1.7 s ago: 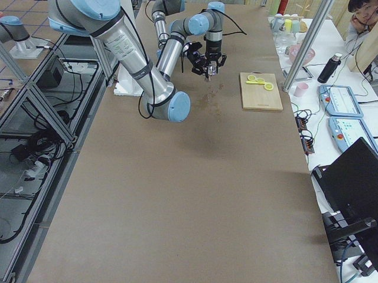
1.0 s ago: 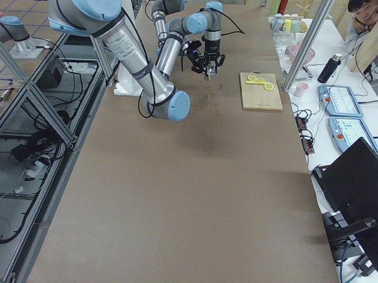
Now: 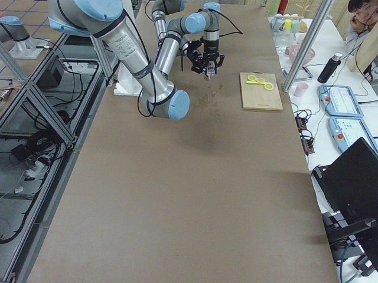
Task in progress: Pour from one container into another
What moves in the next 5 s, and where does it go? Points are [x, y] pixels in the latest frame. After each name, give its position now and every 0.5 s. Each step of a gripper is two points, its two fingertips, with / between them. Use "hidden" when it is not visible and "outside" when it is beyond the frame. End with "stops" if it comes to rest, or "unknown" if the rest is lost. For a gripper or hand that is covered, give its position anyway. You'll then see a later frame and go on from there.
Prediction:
small clear glass cup: [210, 70] [210, 70] [210, 69] [209, 67] [208, 65] [209, 65] [211, 68] [213, 72] [214, 78] [215, 84] hidden
robot's left gripper: [211, 74]/[208, 76] [211, 74]/[208, 76] [211, 74]/[208, 76] [211, 74]/[208, 76] [211, 74]/[208, 76] [211, 74]/[208, 76] [211, 74]/[208, 76] [211, 73]/[209, 75] [212, 72]/[209, 74] [217, 63]/[214, 65] [225, 44]/[222, 46]
robot's right gripper: [207, 75]/[215, 74] [207, 75]/[215, 74] [207, 74]/[215, 74] [207, 72]/[215, 72] [205, 70]/[214, 69] [205, 69]/[214, 68] [208, 70]/[216, 69] [209, 74]/[218, 74] [212, 80]/[220, 81] [212, 84]/[221, 86] [212, 96]/[220, 97]

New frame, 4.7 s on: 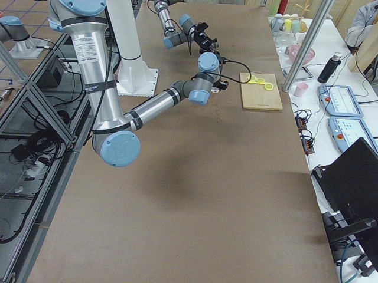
metal jigger: hidden hidden hidden [229, 27] [231, 28] [231, 30] [229, 34] [225, 37] [220, 40] [216, 43] [214, 45]
robot's left gripper: [220, 55]/[217, 56] [228, 36]/[226, 38] [231, 29]/[230, 31] [233, 28]/[231, 30] [235, 31]/[234, 32] [236, 29]/[236, 31] [232, 34]/[232, 36] [230, 35]/[230, 36] [224, 40]/[225, 41] [218, 44]/[219, 45] [217, 45]/[217, 46]
robot's right gripper: [212, 88]/[220, 90] [211, 102]/[220, 103] [209, 110]/[217, 111] [207, 113]/[214, 114] [206, 117]/[213, 117] [205, 119]/[212, 120] [205, 119]/[213, 120] [204, 119]/[215, 120] [203, 119]/[217, 120] [203, 118]/[217, 119] [206, 116]/[220, 117]

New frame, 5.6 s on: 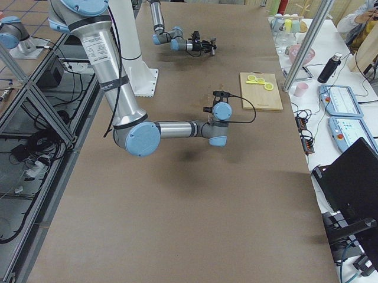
robot's left gripper: [216, 46]/[216, 48] [214, 46]/[215, 49] [212, 45]/[214, 51] [207, 43]/[208, 50] [203, 38]/[203, 45] [202, 29]/[202, 36] [203, 26]/[202, 34] [217, 25]/[215, 34] [242, 20]/[237, 29] [249, 6]/[246, 13] outside
robot's right gripper: [209, 110]/[224, 112] [215, 105]/[230, 108] [228, 105]/[242, 111] [236, 116]/[248, 126] [245, 136]/[255, 148] [249, 149]/[256, 164] [245, 164]/[250, 181] [218, 176]/[219, 196] [205, 184]/[204, 205] [203, 187]/[201, 207] [203, 187]/[201, 207]

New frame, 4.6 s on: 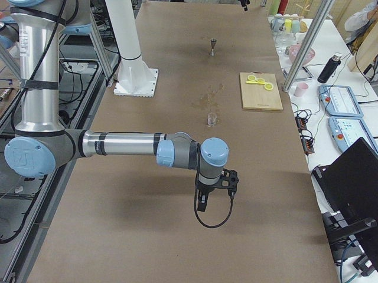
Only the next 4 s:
robot's left gripper: [247, 4]/[245, 10] outside outside outside outside outside stops

